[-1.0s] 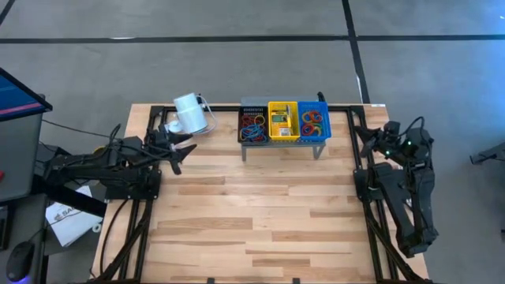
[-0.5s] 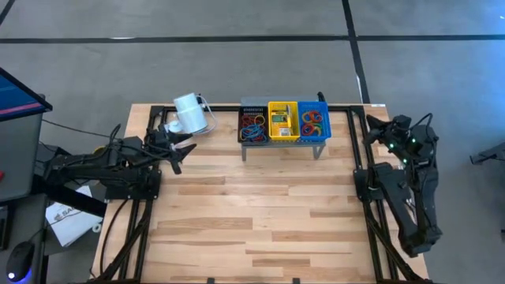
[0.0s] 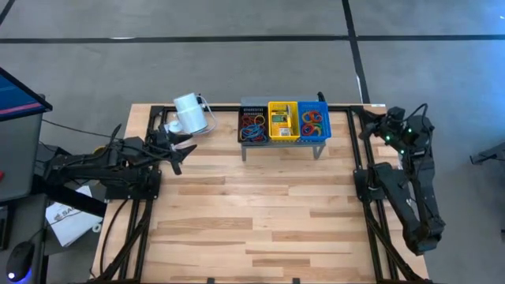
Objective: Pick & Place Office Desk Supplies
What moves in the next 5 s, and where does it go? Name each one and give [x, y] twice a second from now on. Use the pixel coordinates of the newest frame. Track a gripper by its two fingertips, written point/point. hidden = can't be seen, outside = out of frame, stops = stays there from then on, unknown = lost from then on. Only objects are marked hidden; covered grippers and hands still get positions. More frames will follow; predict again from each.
robot's right gripper: [359, 110]/[359, 110] [356, 108]/[356, 108] [354, 110]/[354, 110] [351, 112]/[351, 112] [341, 123]/[341, 123] [333, 141]/[333, 141] [320, 158]/[320, 158] [317, 166]/[317, 166] stops

